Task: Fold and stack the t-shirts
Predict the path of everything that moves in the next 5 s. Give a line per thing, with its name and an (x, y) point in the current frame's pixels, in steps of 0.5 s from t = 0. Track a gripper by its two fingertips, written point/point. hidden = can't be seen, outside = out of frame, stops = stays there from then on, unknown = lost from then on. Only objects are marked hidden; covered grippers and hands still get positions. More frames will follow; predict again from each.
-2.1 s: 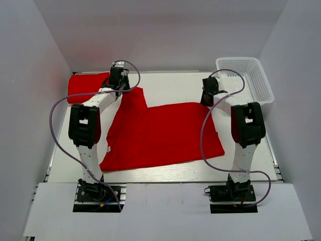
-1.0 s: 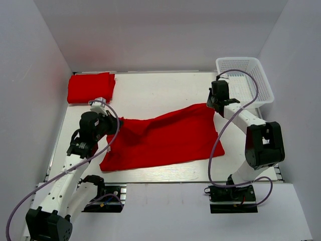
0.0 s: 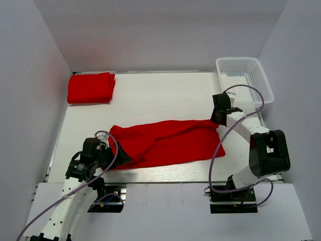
red t-shirt: (163, 144) (163, 144) (163, 144) (162, 140) (160, 131) (161, 118) (166, 122) stops
robot's left gripper: (119, 164)/(132, 159) (121, 147)/(134, 141) (126, 140)/(139, 134) (125, 134)/(138, 127) (127, 118)/(139, 112) (147, 85)/(157, 82) (174, 86)/(182, 85) (169, 78)/(179, 78) (145, 67)/(160, 67) (133, 156)/(147, 154) (142, 162)/(153, 162)
robot's right gripper: (216, 119)/(222, 121) (208, 118)/(223, 121) (189, 130)/(202, 131) (211, 130)/(227, 135) (197, 128)/(210, 129) (179, 150)/(188, 147) (162, 169)/(168, 162) (157, 153)/(164, 145) (173, 150)/(186, 147) (178, 159)/(191, 158) (179, 162)/(186, 162)

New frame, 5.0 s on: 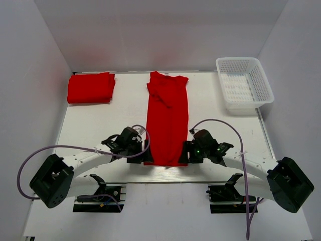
red t-shirt: (167, 121) (169, 123) (169, 127) (170, 124) (170, 115) (170, 111) stops
robot's left gripper: (141, 162)/(153, 161) (150, 165)/(150, 165) (145, 170)/(145, 170) (153, 160)/(153, 160) (155, 131)/(155, 131) (153, 111)/(153, 111) (151, 108)/(151, 108) (142, 89)/(156, 87) (136, 111)/(150, 110) (141, 130)/(153, 130) (150, 134)/(150, 134)
robot's right gripper: (178, 161)/(187, 161) (187, 167)/(187, 167) (189, 172)/(189, 172) (185, 162)/(185, 162) (187, 137)/(187, 137) (192, 120)/(192, 120) (190, 114)/(190, 114) (183, 95)/(196, 95) (186, 114)/(200, 114) (185, 130)/(197, 131) (188, 133)/(193, 133)

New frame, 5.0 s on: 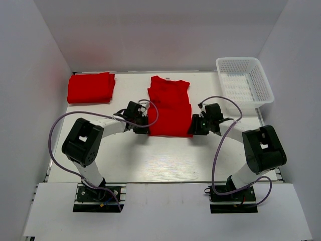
red t-shirt: (170, 108) (170, 116) (171, 122) (170, 117) (168, 112) (166, 112) (166, 111) stops
robot's left gripper: (149, 133)/(150, 133) (150, 141)/(150, 141) (151, 133)/(151, 133) (149, 106)/(149, 106) (145, 98)/(145, 98) (134, 101)/(148, 97) (136, 104)/(149, 100) (148, 97)/(160, 95) (143, 100)/(155, 97) (138, 94)/(152, 92) (140, 114)/(153, 110)
robot's right gripper: (187, 133)/(193, 133) (193, 139)/(193, 139) (197, 136)/(197, 136) (195, 112)/(195, 112) (191, 100)/(191, 100) (179, 94)/(189, 95) (181, 95)/(192, 95) (174, 101)/(182, 102) (173, 96)/(180, 99) (180, 90)/(190, 91) (189, 107)/(201, 108)

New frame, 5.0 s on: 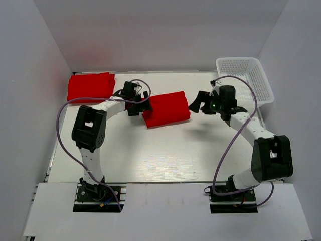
red t-shirt: (166, 109) (171, 108) (171, 107) (158, 99) (141, 88) (122, 78) (108, 74) (99, 73) (94, 75) (90, 81) (89, 84)
robot's left gripper: (140, 114)/(153, 110) (151, 113)/(159, 111) (155, 109)/(155, 109) (146, 90)/(146, 90) (134, 77)/(134, 77) (116, 65)/(116, 65) (102, 60)/(102, 61) (91, 59)/(92, 59) (81, 66)/(81, 66) (64, 72)/(80, 75) (72, 72)/(88, 72)
robot's right gripper: (189, 107)/(201, 108) (194, 106)/(206, 106) (197, 109)/(211, 109) (200, 109)/(214, 110) (200, 109)/(214, 109) (200, 109)/(214, 110) (197, 109)/(210, 110) (195, 108)/(208, 109) (192, 107)/(205, 108) stops

